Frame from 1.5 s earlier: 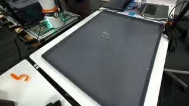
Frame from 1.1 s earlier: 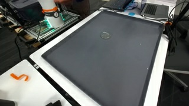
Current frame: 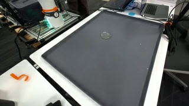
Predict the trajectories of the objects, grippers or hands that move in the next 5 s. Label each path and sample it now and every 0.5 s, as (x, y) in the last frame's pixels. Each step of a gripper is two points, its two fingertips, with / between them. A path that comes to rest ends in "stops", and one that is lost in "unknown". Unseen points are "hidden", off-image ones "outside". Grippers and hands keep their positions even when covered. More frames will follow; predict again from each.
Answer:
light blue measuring scoop: hidden hidden (79, 1) (100, 6) (109, 14) (115, 15) (121, 17) (126, 17) (129, 17) (132, 17) (129, 17)
gripper: outside outside outside (85, 2)/(89, 1) (96, 11)/(98, 10) (103, 13)/(104, 12) (109, 14)/(110, 13) (114, 15)/(114, 14) (116, 15)/(117, 14) (117, 17)/(118, 13) (118, 18)/(119, 14)

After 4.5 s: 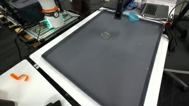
light blue measuring scoop: (132, 17) (129, 17) (126, 18) (122, 18) (115, 20) (109, 20) (107, 20) (106, 20) (107, 21) (108, 21) (111, 19)
gripper: (117, 17)/(118, 13) (118, 19)/(119, 14) (113, 21)/(114, 15) (107, 25)/(107, 18) (101, 28)/(100, 21) (96, 28)/(95, 21) (94, 26)/(93, 20) (94, 26)/(94, 20) (94, 25)/(95, 20) (95, 23)/(96, 19) (98, 20)/(99, 16)

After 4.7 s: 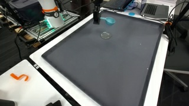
light blue measuring scoop: (108, 20) (113, 18) (118, 16) (123, 15) (126, 14) (129, 13) (128, 11) (124, 6) hidden hidden hidden
gripper: (96, 22)/(97, 18) (100, 18)/(101, 15) (106, 16)/(106, 14) (110, 15)/(111, 13) (112, 14)/(113, 12) (113, 13)/(115, 11) (113, 12)/(113, 10) (108, 7)/(108, 5) (104, 0)/outside outside (102, 1)/outside

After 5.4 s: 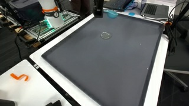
light blue measuring scoop: (110, 14) (102, 23) (103, 27) (104, 30) (105, 31) stops
gripper: (97, 15)/(96, 12) (91, 25)/(89, 21) (93, 29)/(91, 25) (95, 32)/(93, 28) (95, 35)/(94, 30) (94, 36)/(93, 31) stops

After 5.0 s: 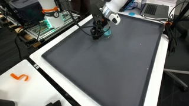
light blue measuring scoop: (106, 32) (106, 32) (106, 32) (107, 31) (109, 29) (111, 27) (111, 25) (115, 22) (121, 17) (124, 15) (126, 16)
gripper: (94, 37)/(92, 32) (95, 37)/(93, 32) (95, 36)/(94, 31) (97, 36)/(95, 31) (99, 33)/(97, 29) (102, 30)/(99, 26) (101, 29)/(99, 25) (104, 26)/(102, 23) (112, 18)/(109, 15) (115, 14)/(113, 13) (117, 15)/(114, 14)

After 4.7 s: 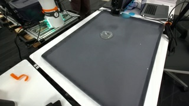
light blue measuring scoop: (125, 15) (126, 17) (128, 17) (129, 18) (131, 17) (133, 17) (134, 17) (136, 17) (137, 17) (135, 18) (132, 17)
gripper: (116, 14)/(113, 13) (117, 15)/(115, 14) (119, 15)/(116, 14) (120, 16)/(117, 15) (121, 15)/(119, 14) (123, 15)/(121, 14) (124, 15)/(122, 14) (124, 16)/(122, 13) (123, 19)/(122, 14) (120, 23)/(120, 17) (117, 25)/(116, 18)

